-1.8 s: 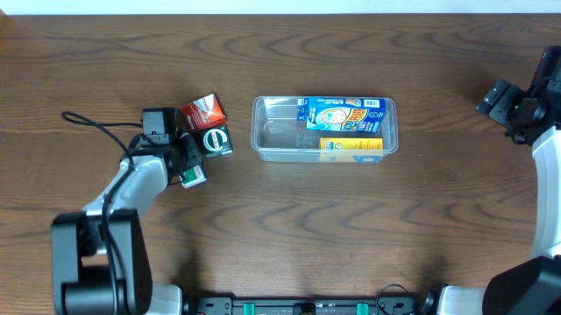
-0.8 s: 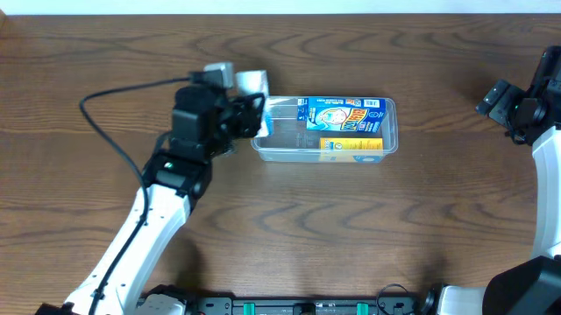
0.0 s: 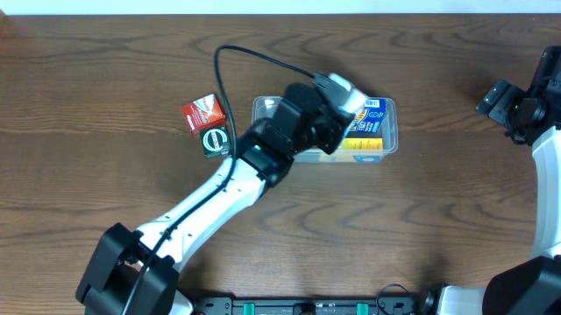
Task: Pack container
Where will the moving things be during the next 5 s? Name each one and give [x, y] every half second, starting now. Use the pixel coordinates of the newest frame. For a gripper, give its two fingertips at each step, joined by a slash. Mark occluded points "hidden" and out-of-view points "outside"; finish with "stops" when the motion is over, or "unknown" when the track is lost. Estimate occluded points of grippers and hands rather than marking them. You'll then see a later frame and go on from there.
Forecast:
white and green box: [342, 118] hidden hidden hidden hidden hidden hidden [352, 131] stops
robot's left gripper: [339, 104]/[353, 115] [354, 100]/[365, 116] [367, 116]/[369, 132] [370, 101]/[372, 115] [365, 99]/[366, 114] [364, 93]/[366, 119] [357, 86]/[365, 116] [271, 61]/[311, 89] [170, 78]/[214, 76] [188, 103]/[228, 98] [175, 85]/[216, 71]

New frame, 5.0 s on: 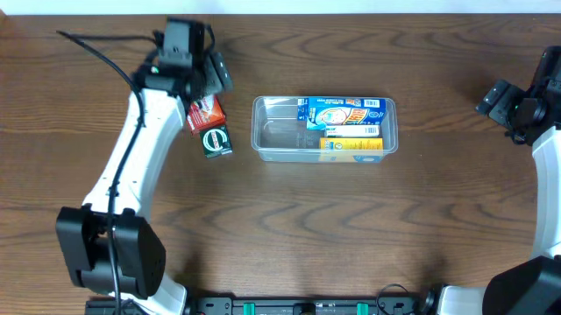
red and white box: [203, 113] [203, 113] [203, 113] [204, 114] [204, 116] [202, 111] [200, 105] [224, 108] [265, 118] [292, 130] [291, 133]
robot's left gripper: [175, 85]/[216, 71] [183, 109]/[219, 94] [180, 120]/[214, 103] [182, 118]/[218, 106] [183, 120]/[218, 109] [188, 121]/[217, 113] [185, 124]/[215, 116] [212, 96]/[248, 91] [264, 108]/[300, 110] [273, 126]/[306, 129] [272, 135]/[304, 138]

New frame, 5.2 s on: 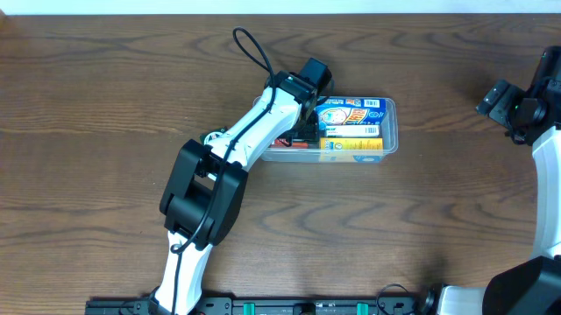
dark green box with white ring: [216, 144] [216, 144] [216, 144] hidden [216, 144] [216, 144] [216, 144] [216, 144] [216, 146] [214, 139] [223, 119]
robot's left gripper: [273, 134]/[305, 137] [271, 134]/[307, 137] [270, 134]/[308, 137] [269, 124]/[310, 128] [218, 104]/[263, 101] [184, 134]/[225, 124] [192, 148]/[229, 134] [196, 152]/[232, 139] [203, 150]/[227, 142] [201, 146]/[225, 141] [205, 114]/[232, 110]

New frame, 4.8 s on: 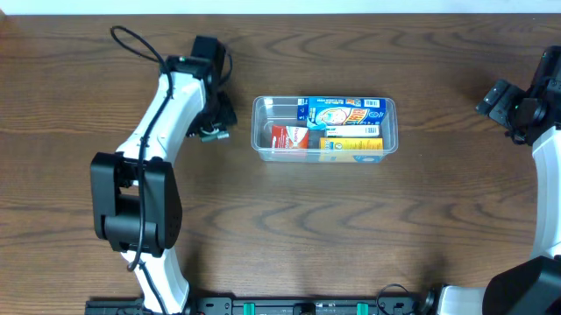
dark green box with white ring: [212, 126] [240, 108] [272, 115] [288, 121] [290, 130] [287, 135] stops
robot's left gripper: [199, 127]/[224, 122] [227, 108]/[255, 106] [255, 113]/[283, 115] [280, 116]/[307, 120] [280, 130]/[305, 134] [275, 131]/[303, 134] [267, 131]/[304, 134] [257, 110]/[300, 110] [249, 105]/[297, 104] [187, 111]/[237, 106] [138, 97]/[186, 85]

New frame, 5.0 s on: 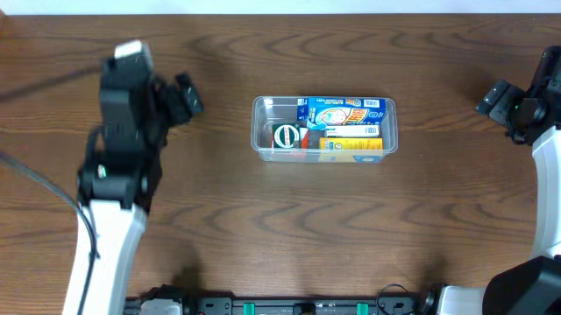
robot's left gripper: [138, 97]/[186, 85] [140, 169]/[183, 158] [146, 186]/[188, 176] stops
robot's right gripper: [492, 103]/[536, 129] [492, 103]/[535, 129] [492, 103]/[535, 129] [492, 103]/[535, 129] [492, 103]/[535, 129] [491, 102]/[535, 129] [435, 90]/[492, 102] [446, 137]/[496, 148] [424, 167]/[469, 174] [416, 173]/[462, 177] [414, 175]/[463, 176]

